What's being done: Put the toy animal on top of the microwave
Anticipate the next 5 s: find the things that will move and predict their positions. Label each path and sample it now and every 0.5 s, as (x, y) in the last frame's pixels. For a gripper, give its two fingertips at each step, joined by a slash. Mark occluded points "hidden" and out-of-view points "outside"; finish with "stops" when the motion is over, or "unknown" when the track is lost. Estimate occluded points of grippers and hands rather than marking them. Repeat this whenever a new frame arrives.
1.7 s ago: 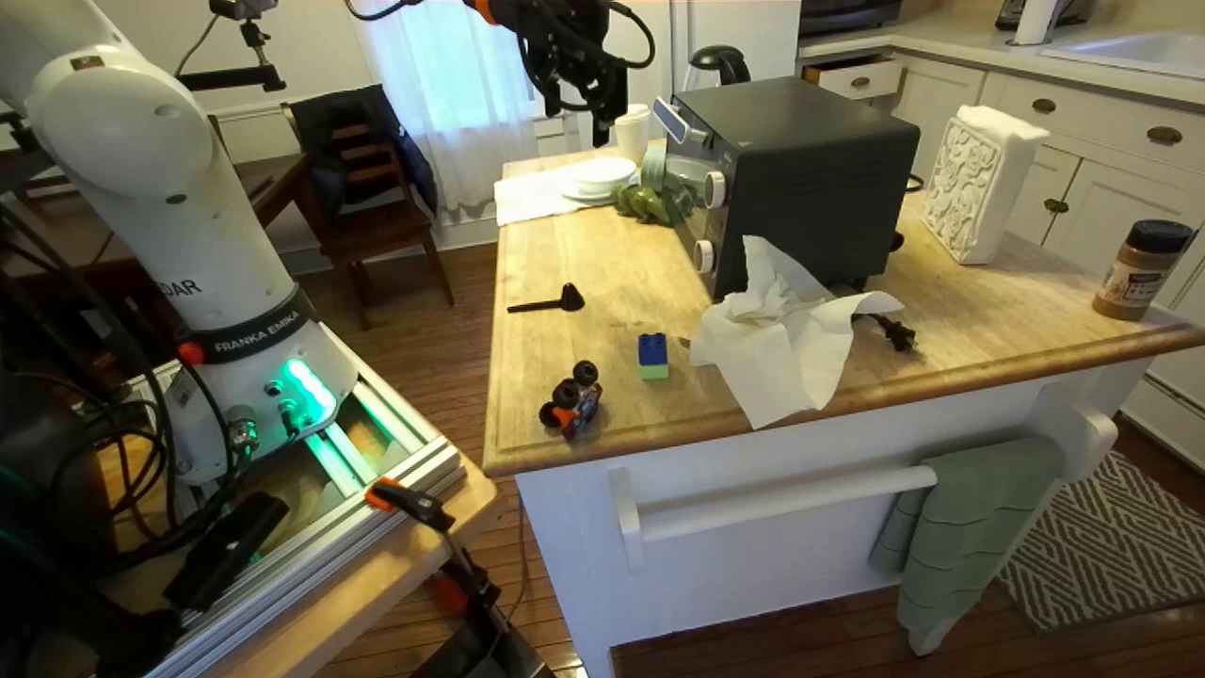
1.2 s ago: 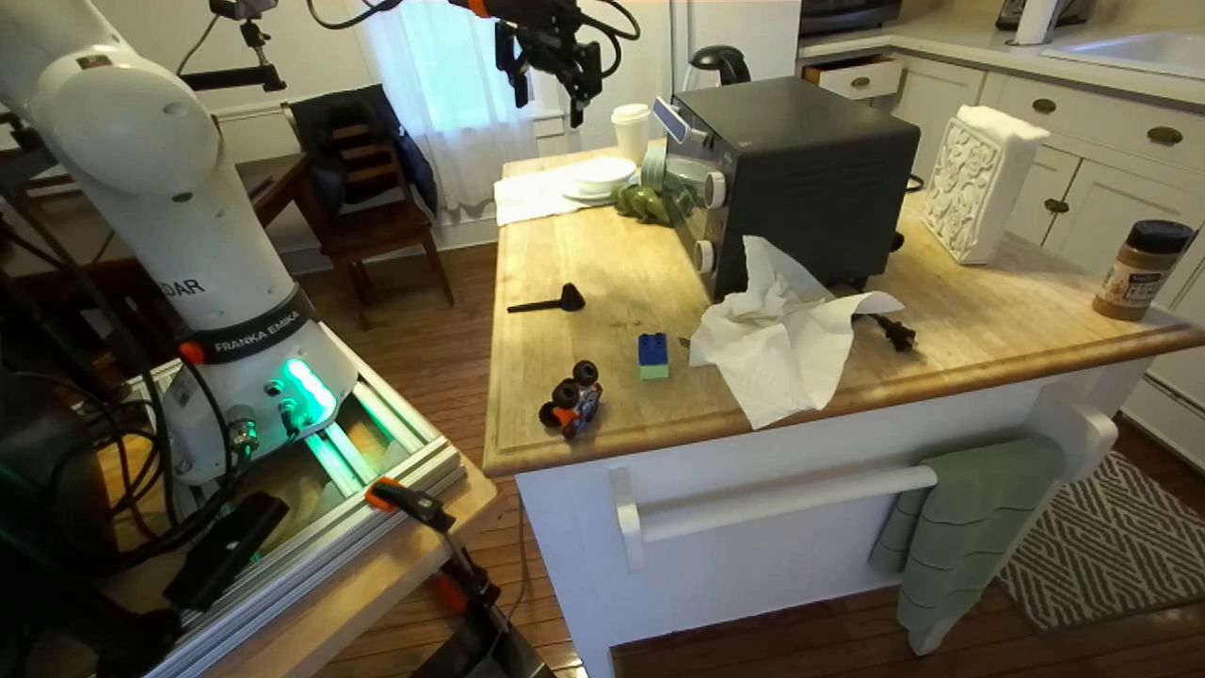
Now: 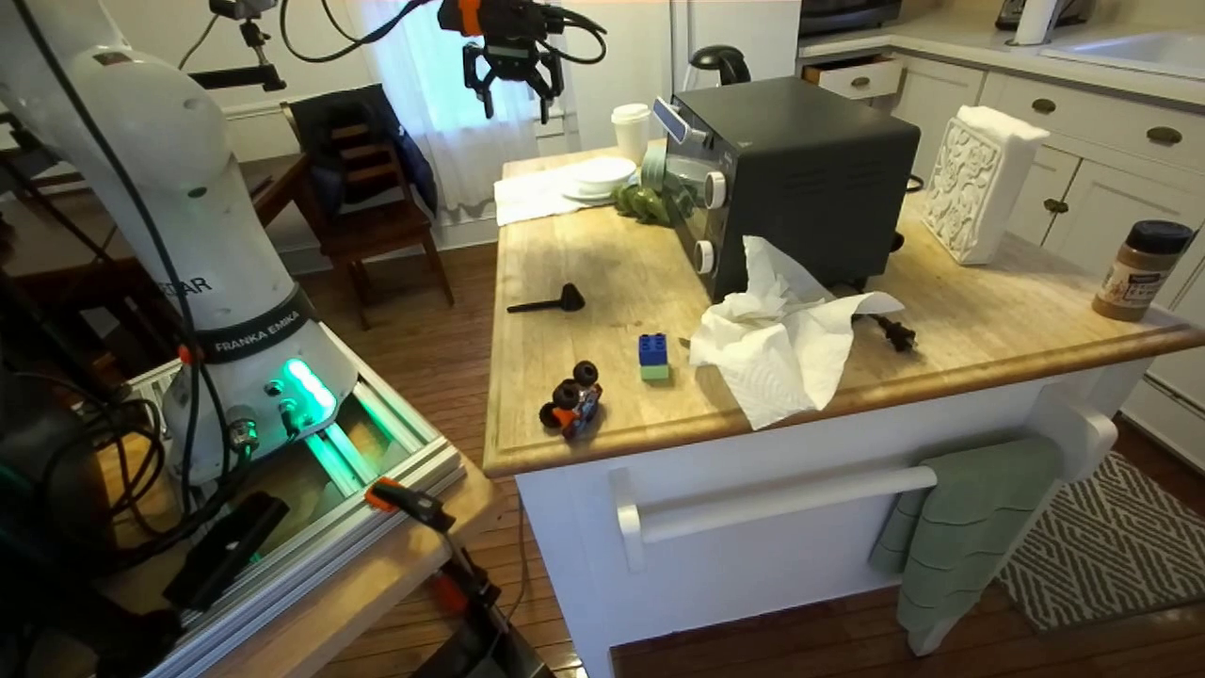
gripper: (545, 122)/(494, 118) (567, 141)/(524, 136) (570, 149)/(540, 133) (591, 165)/(574, 144) (590, 170)/(576, 148) (601, 180)/(596, 157) (591, 194)/(605, 178) (566, 184)/(588, 166) (586, 192)/(613, 171) (603, 197)/(632, 175) (623, 209)/(642, 194)

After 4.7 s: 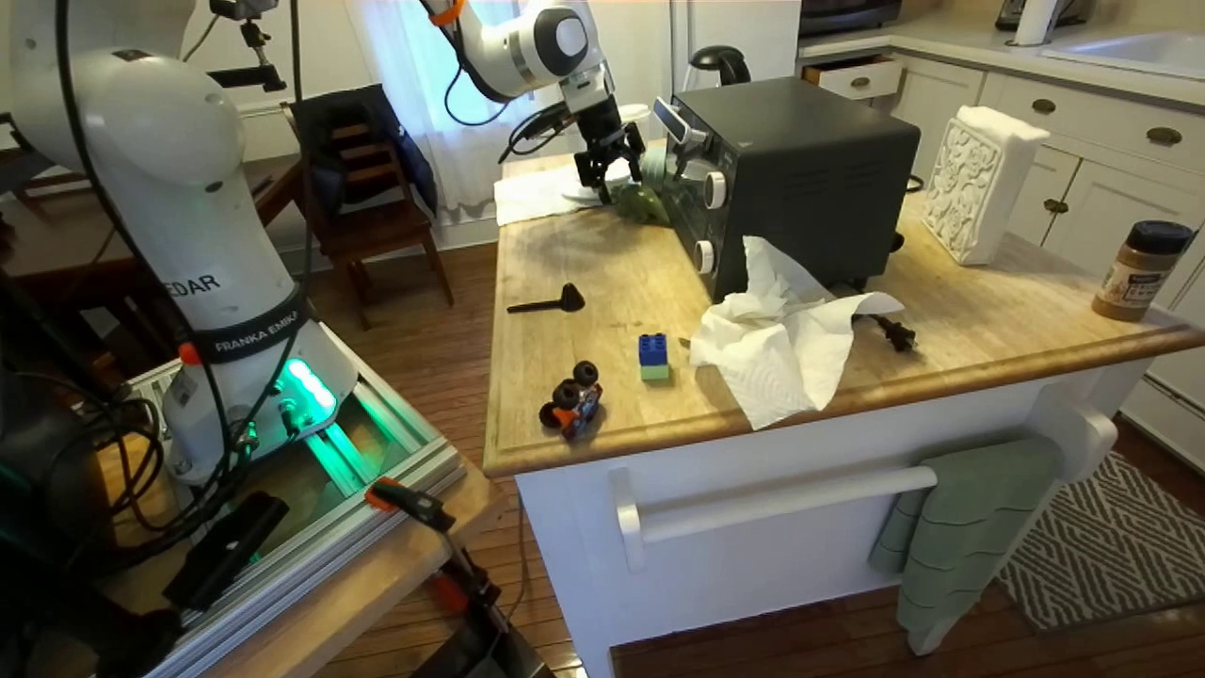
green toy dinosaur: (651, 203) (649, 202) (629, 182) (584, 127) (582, 76) (630, 40) (642, 40) (681, 40) (723, 56) (748, 65) (757, 66)
gripper: (609, 202)/(637, 180) (627, 209)/(642, 198) (614, 192)/(630, 184) (564, 130)/(577, 125) (557, 82)/(565, 73) (623, 49)/(626, 40) (637, 49)/(639, 38) (668, 49)/(668, 39) (720, 66)/(718, 60) (751, 73)/(746, 66) (746, 55)/(739, 43)

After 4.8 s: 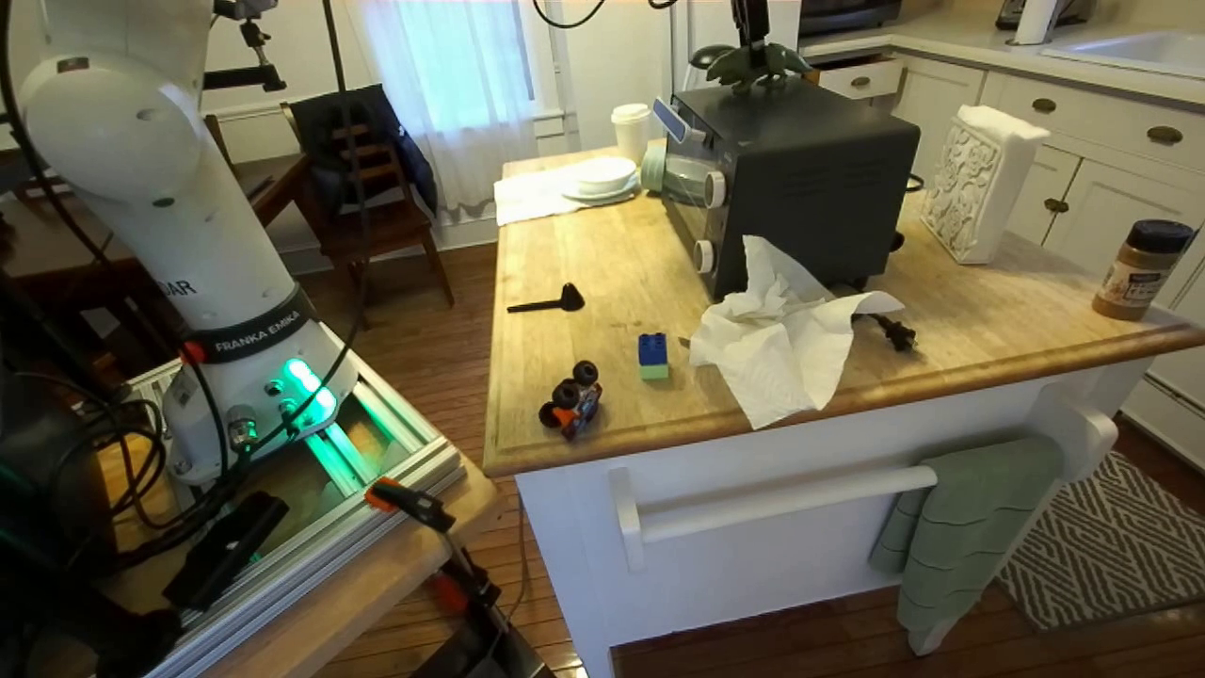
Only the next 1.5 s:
gripper: (759, 65)/(750, 53) (729, 22)/(728, 10) outside outside

